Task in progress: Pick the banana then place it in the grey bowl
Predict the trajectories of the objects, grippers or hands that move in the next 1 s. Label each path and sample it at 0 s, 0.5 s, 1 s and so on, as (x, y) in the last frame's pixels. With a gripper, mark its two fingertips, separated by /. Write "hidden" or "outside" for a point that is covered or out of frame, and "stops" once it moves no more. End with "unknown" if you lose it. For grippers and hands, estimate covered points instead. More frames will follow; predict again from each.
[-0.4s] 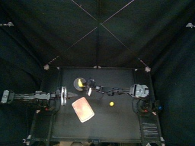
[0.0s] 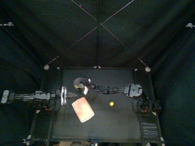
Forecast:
right gripper: (77, 88)/(81, 82) (83, 90)/(86, 83) (96, 101)/(96, 93)

